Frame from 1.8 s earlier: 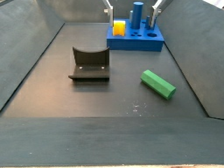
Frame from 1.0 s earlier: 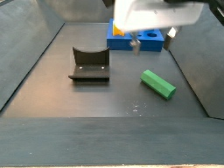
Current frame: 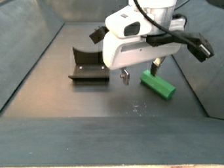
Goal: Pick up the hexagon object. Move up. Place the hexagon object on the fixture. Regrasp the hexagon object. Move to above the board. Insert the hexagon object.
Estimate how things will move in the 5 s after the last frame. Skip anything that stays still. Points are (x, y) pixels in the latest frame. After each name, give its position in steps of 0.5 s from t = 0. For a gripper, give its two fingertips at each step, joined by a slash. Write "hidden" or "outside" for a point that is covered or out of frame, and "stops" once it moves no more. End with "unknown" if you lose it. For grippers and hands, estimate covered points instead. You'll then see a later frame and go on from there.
green hexagonal peg: (158, 84) (158, 84) (158, 84) (159, 85) (160, 83) (160, 82) (163, 72) (167, 60) (174, 40) (171, 26) (149, 21)
gripper: (127, 83)/(151, 75) (136, 83)/(157, 74) (143, 90)/(161, 80) (149, 87)/(157, 82) (149, 86)/(157, 81) (150, 84)/(158, 80) (152, 73)/(161, 69) (154, 63)/(163, 58) (160, 44)/(169, 40) (155, 29)/(166, 27) (135, 24)/(148, 24)

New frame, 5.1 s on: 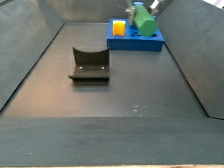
green hexagonal peg: (145, 20) (126, 20) (109, 16) (101, 17) (92, 17) (91, 30) (91, 51) (90, 59) stops
gripper: (131, 23)/(144, 23) (114, 22)/(127, 23) (100, 19)/(114, 20) (89, 16)/(102, 17) (82, 15)/(96, 16) (85, 27)/(97, 27) (85, 49)/(96, 48) (85, 57)/(96, 57) (76, 53)/(101, 53) (73, 35)/(100, 34) (72, 13)/(101, 11)

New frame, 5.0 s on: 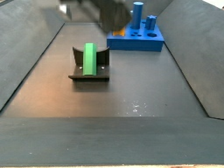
gripper: (72, 13)/(101, 11) (73, 5)/(102, 3) (73, 7)/(103, 4) (73, 7)/(103, 5) (73, 6)/(104, 4) (73, 4)/(105, 3) (74, 9)/(105, 6) (78, 31)/(107, 28) (80, 49)/(106, 46) (80, 57)/(105, 55) (87, 57)/(98, 56)

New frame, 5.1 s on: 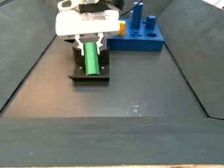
green hexagonal peg: (92, 59) (92, 44) (93, 25) (92, 5) hidden hidden hidden hidden hidden (140, 0) (148, 7)
gripper: (86, 55)/(98, 54) (86, 41)/(99, 39) (86, 21)/(99, 19) outside outside outside outside outside outside outside outside

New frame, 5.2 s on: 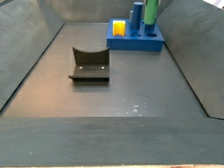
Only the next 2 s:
green hexagonal peg: (151, 9) (153, 18) (154, 21) (154, 23) (154, 25)
gripper: (147, 5)/(157, 6) (148, 14)/(157, 15) (149, 17)/(158, 18) (151, 18)/(160, 19) (150, 19)/(159, 21)

